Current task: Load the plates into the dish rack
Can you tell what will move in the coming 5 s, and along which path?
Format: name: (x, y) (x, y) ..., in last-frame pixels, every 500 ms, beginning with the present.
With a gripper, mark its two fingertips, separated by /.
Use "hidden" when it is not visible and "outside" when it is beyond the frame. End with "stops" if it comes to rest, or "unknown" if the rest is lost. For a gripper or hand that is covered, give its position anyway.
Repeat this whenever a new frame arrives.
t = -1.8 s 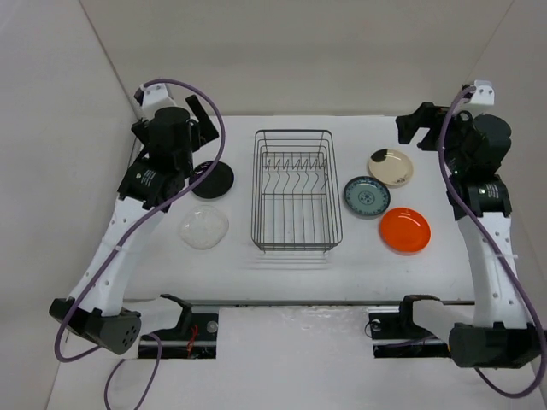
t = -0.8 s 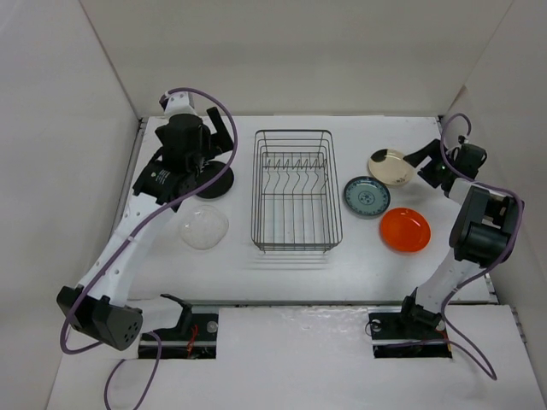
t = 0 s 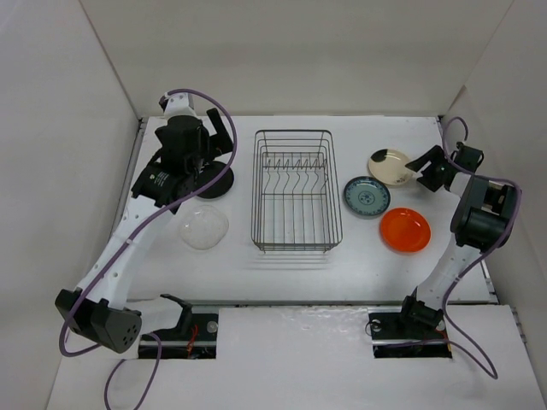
cream plate with dark patch: (391, 167) (391, 167) (390, 167) (387, 166) (389, 150) (380, 124) (348, 129) (337, 151) (333, 155) (330, 159) (325, 164)
robot's left gripper: (193, 143)/(226, 133) (193, 143)/(226, 133) (193, 143)/(226, 133) (189, 142)/(223, 131) (187, 142)/(221, 130) (190, 143)/(223, 132) (182, 147)/(214, 133) (175, 150)/(205, 134) stops
robot's right gripper: (407, 166)/(418, 178) (408, 169)/(415, 178) (404, 170)/(411, 178) (404, 174)/(404, 174) (405, 172)/(405, 172) (405, 118)/(405, 118) (371, 133)/(371, 133) (360, 151)/(360, 151) (353, 154)/(353, 154) (349, 156)/(349, 156) (339, 158)/(341, 158)

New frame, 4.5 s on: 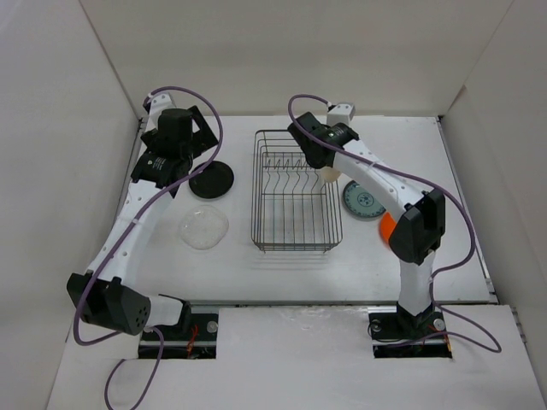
cream plate with dark patch: (330, 159) (324, 164) (319, 170) stops
blue patterned plate: (366, 198) (366, 198) (366, 198) (366, 198) (366, 198) (366, 198) (366, 198) (364, 193) (368, 177) (382, 122) (328, 133)
robot's left gripper: (176, 150)/(206, 134) (175, 149)/(206, 133) (175, 149)/(205, 133) (182, 149)/(212, 135) (187, 146)/(218, 133) (189, 146)/(220, 133) (190, 146)/(221, 133) (190, 145)/(221, 134) (189, 145)/(220, 133) (190, 141)/(221, 129) (182, 144)/(211, 129)
robot's right gripper: (349, 156)/(349, 156) (339, 158)/(341, 158) (327, 156)/(348, 158) (390, 143)/(415, 151) (379, 173)/(398, 180) (374, 185)/(390, 190) (378, 189)/(388, 192) (385, 194)/(385, 194) (388, 186)/(388, 186) (410, 121)/(410, 121) (355, 129)/(355, 129)

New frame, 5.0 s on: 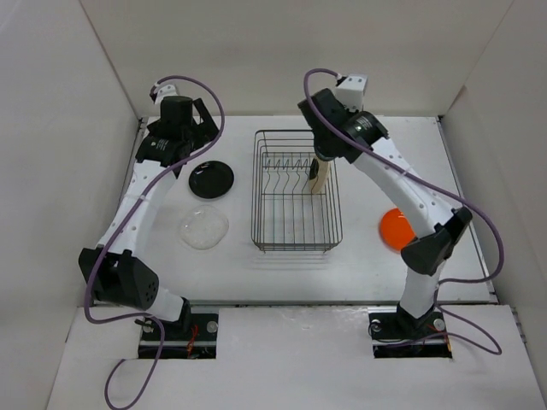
blue patterned plate: (327, 134) (318, 144) (318, 151) (318, 155) (315, 158) (312, 165) (309, 171) stops
robot's left gripper: (181, 144)/(211, 129) (172, 150)/(200, 131) (171, 150)/(199, 130) (158, 154)/(184, 131) (156, 155)/(181, 132) (156, 155)/(181, 132) (172, 152)/(200, 133) (208, 146)/(234, 133) (216, 145)/(243, 135) (212, 144)/(239, 134) (199, 147)/(228, 135)
robot's right gripper: (353, 130)/(353, 130) (338, 139)/(338, 139) (338, 143)/(338, 143) (338, 148)/(338, 148) (332, 150)/(332, 150) (324, 150)/(330, 149) (368, 155)/(393, 159) (384, 211)/(409, 223) (362, 221)/(388, 230) (365, 209)/(393, 216) (380, 181)/(409, 190)

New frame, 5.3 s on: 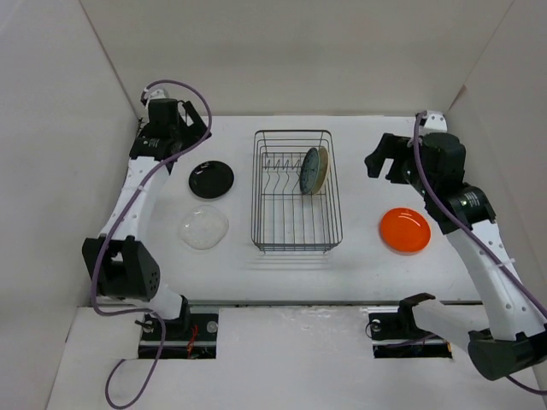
black plate: (211, 179) (211, 179) (211, 179) (212, 179) (214, 177) (215, 173) (215, 151) (241, 134) (251, 134) (258, 131) (279, 130)
robot's left gripper: (178, 147)/(204, 132) (176, 166)/(199, 153) (182, 177)/(201, 165) (188, 184)/(197, 178) (194, 182)/(196, 181) (195, 179)/(196, 178) (184, 152)/(184, 152) (214, 133)/(215, 132) (226, 133)/(226, 132) (228, 133)/(229, 133) (192, 144)/(214, 130)
robot's right gripper: (367, 158)/(397, 161) (326, 164)/(349, 153) (322, 171)/(343, 153) (321, 173)/(341, 154) (321, 174)/(340, 155) (319, 172)/(339, 154) (308, 168)/(325, 152) (284, 136)/(299, 122) (275, 133)/(287, 122) (272, 130)/(272, 130) (296, 125)/(296, 125)

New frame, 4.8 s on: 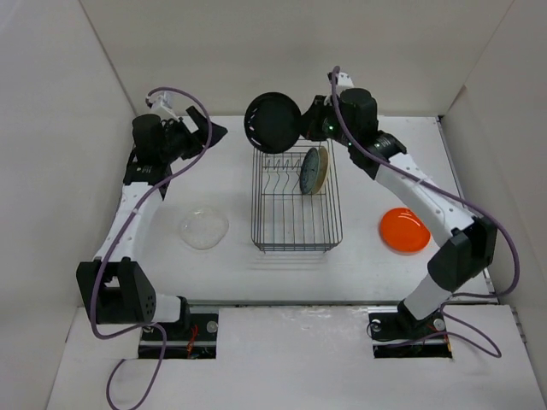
black plate: (273, 123) (290, 142) (284, 150) (280, 160) (276, 164) (272, 171) stops
clear glass plate: (203, 227) (203, 227) (203, 227) (203, 227) (203, 227) (203, 227) (203, 227) (204, 227) (204, 226) (198, 212) (189, 169)
robot's left gripper: (204, 140)/(225, 129) (164, 157)/(186, 136) (160, 163)/(183, 141) (157, 164)/(180, 141) (157, 164)/(181, 141) (157, 172)/(180, 150) (168, 225)/(184, 197) (186, 251)/(196, 231) (190, 245)/(192, 240) (190, 237)/(191, 236) (170, 183)/(170, 183)
robot's right gripper: (292, 124)/(292, 124) (309, 141)/(309, 141) (302, 149)/(302, 149) (295, 159)/(296, 159) (287, 158)/(296, 159) (277, 156)/(307, 157) (255, 162)/(280, 146) (276, 157)/(299, 141) (281, 150)/(303, 134) (287, 146)/(309, 130) (296, 137)/(314, 120)

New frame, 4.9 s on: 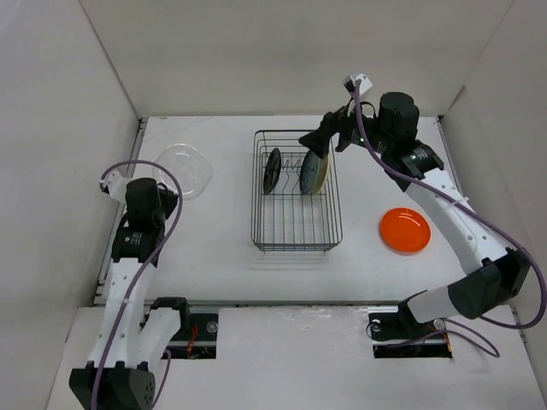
clear glass plate: (182, 172) (223, 153) (238, 145) (251, 131) (299, 126) (301, 140) (292, 153) (289, 159) (288, 160) (286, 161) (284, 168)
robot's left gripper: (169, 192)/(169, 191) (205, 164)/(206, 164) (217, 156)/(218, 155) (212, 159)/(223, 153) (193, 173)/(215, 155) (186, 180)/(208, 159) stops
robot's right gripper: (299, 138)/(319, 123) (284, 128)/(298, 110) (257, 151)/(266, 141) (263, 138)/(264, 138) (324, 128)/(325, 128) (317, 144)/(317, 144) (306, 157)/(307, 157) (306, 163)/(307, 163) (305, 163)/(306, 163) (299, 164)/(305, 165) (294, 164)/(310, 167)

